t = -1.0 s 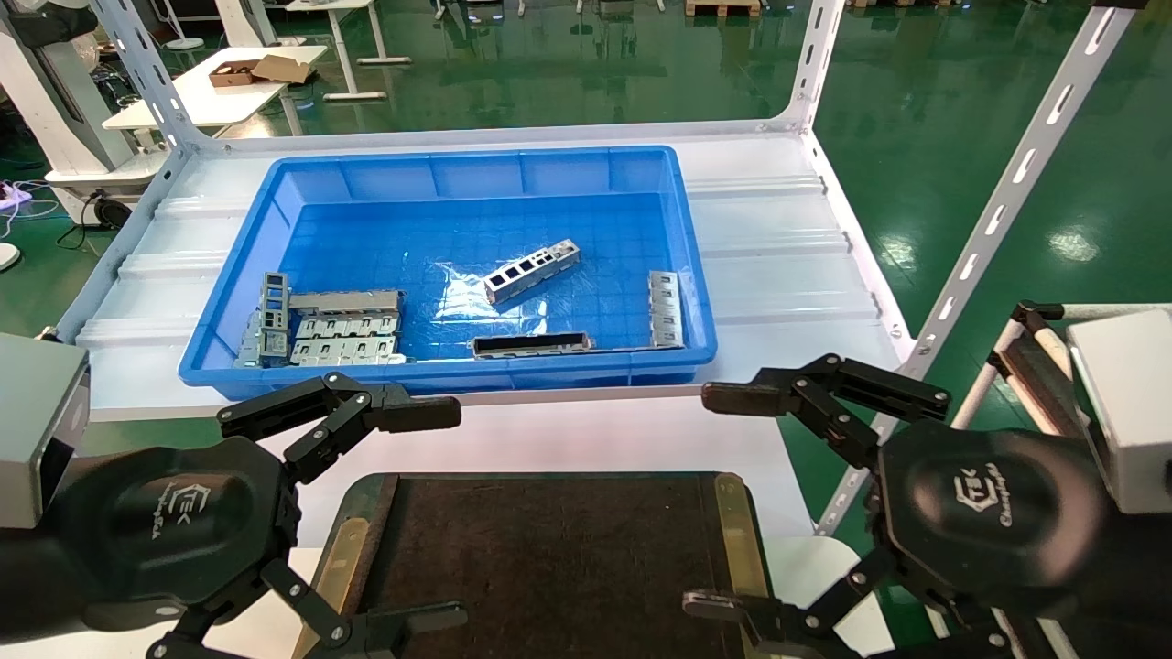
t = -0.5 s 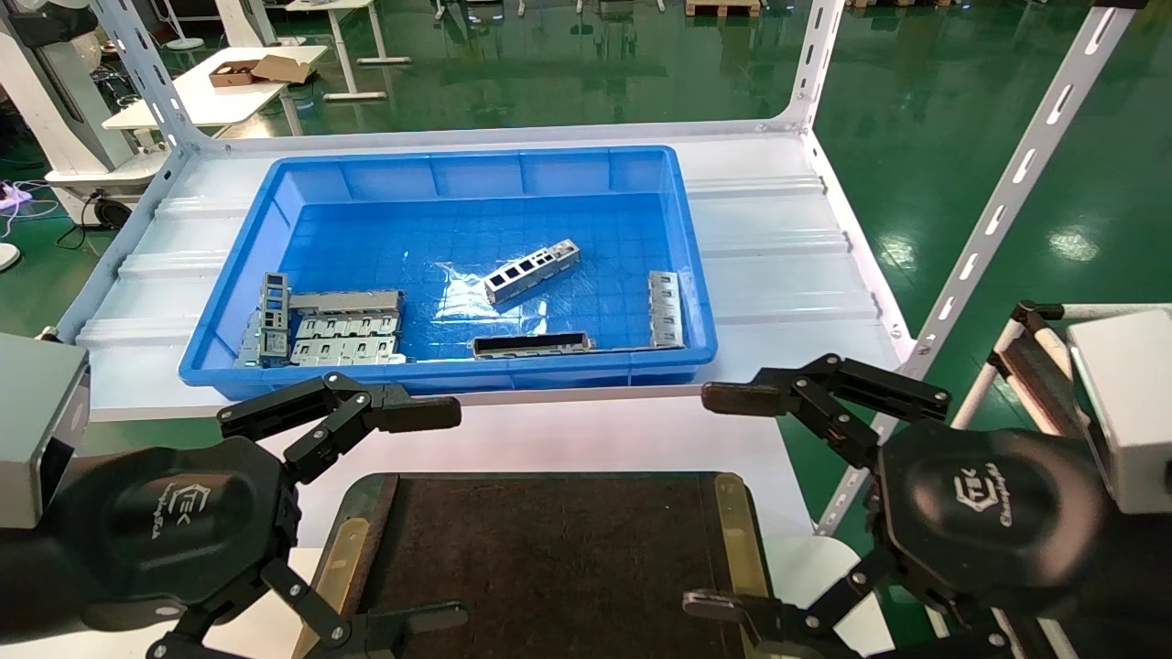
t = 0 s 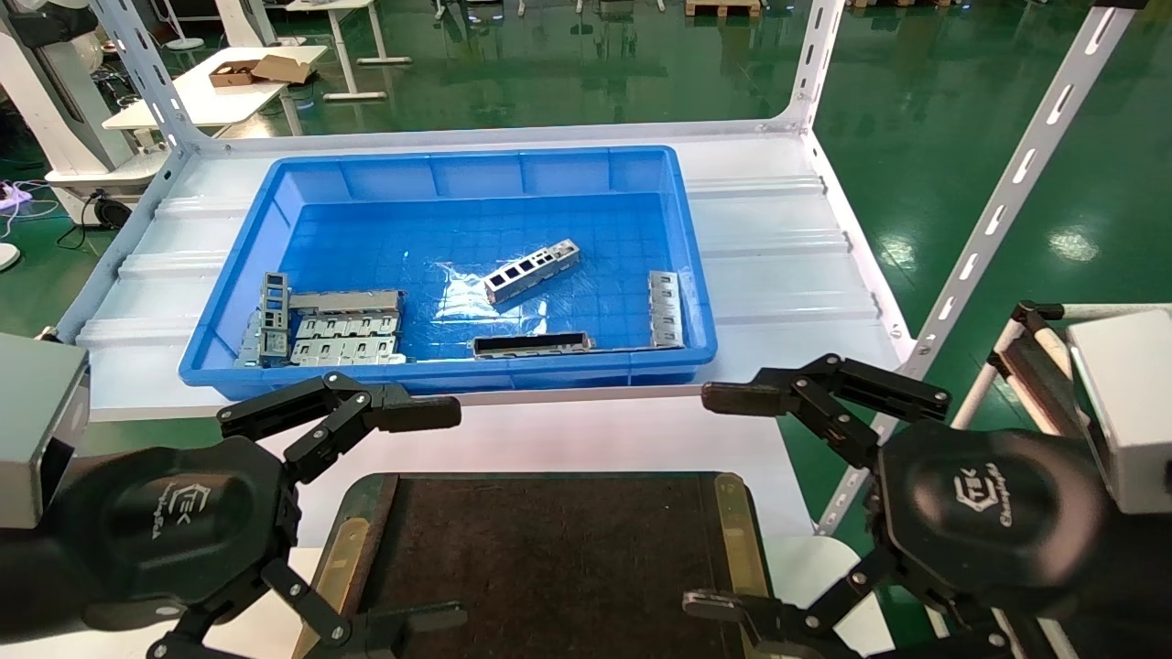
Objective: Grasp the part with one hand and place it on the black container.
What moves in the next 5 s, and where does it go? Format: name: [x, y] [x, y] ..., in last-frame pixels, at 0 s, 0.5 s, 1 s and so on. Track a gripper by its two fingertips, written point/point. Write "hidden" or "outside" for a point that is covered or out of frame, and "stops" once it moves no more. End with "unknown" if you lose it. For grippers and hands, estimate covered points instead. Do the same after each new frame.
perforated silver metal part: [531, 271] [531, 271] [531, 271] [531, 271] [531, 271] [531, 271] [530, 270] [524, 267] [524, 247] [597, 207] [594, 305]
robot's left gripper: [439, 580]/[435, 422] [469, 462]/[446, 348] [511, 322]/[471, 254] [540, 272]/[494, 223] [533, 271]/[484, 230] [511, 275]/[460, 240] [515, 286]/[469, 256] [511, 285]/[481, 265] [511, 262]/[498, 255] [560, 251]/[550, 242] [543, 345]/[537, 331]
robot's right gripper: [703, 605]/[703, 395] [703, 605]/[703, 395] [703, 605]/[703, 395] [703, 605]/[703, 395] [703, 605]/[703, 395] [703, 604]/[703, 396] [691, 586]/[693, 406] [671, 541]/[674, 436] [663, 502]/[664, 469] [662, 490]/[663, 480] [662, 490]/[663, 480]

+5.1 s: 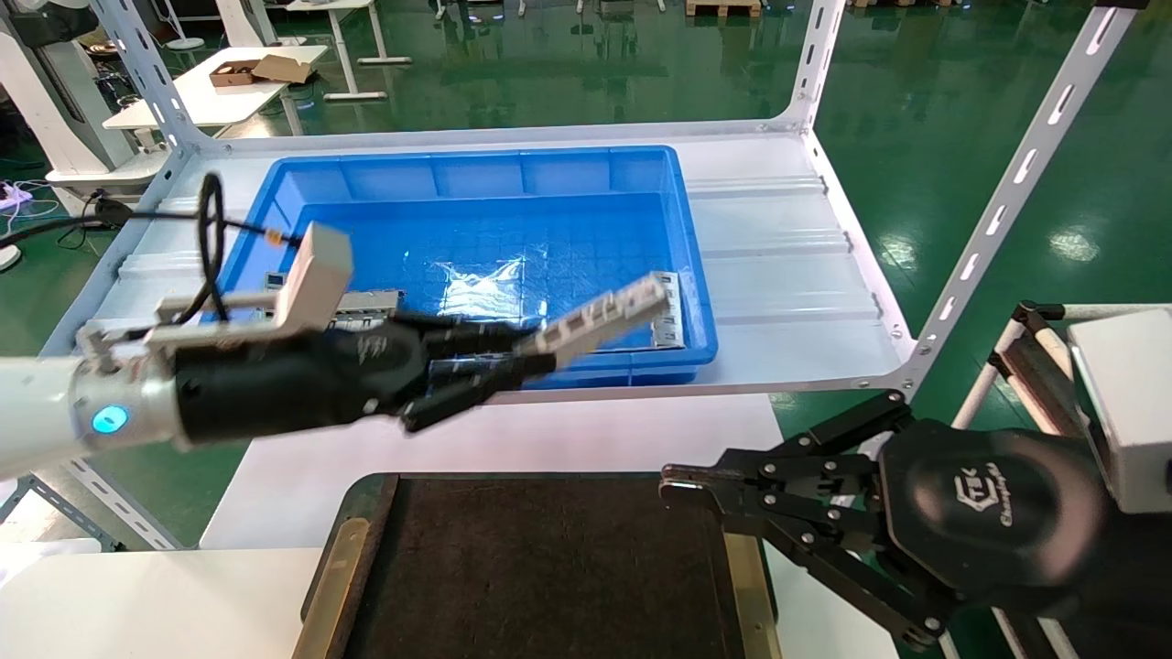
perforated silver metal part: [593, 324] [619, 617] [591, 600] [579, 551] [584, 523] [585, 527] [582, 532] [580, 537] [583, 543] stops
robot's left gripper: [537, 377]/[532, 363] [538, 634]/[534, 612] [559, 646]/[549, 636] [572, 587]/[560, 587] [582, 555]/[571, 557] [584, 555]/[572, 558] [576, 563]/[565, 565] [578, 572]/[566, 574] [581, 556]/[560, 559] [565, 559]/[524, 553] [502, 606]/[448, 585]
robot's right gripper: [662, 490]/[663, 480] [662, 490]/[663, 480] [662, 490]/[663, 480] [662, 490]/[663, 480] [662, 490]/[663, 480] [662, 490]/[662, 480] [662, 490]/[662, 480] [662, 491]/[663, 480] [663, 507]/[665, 465] [674, 551]/[677, 429] [695, 593]/[696, 402]

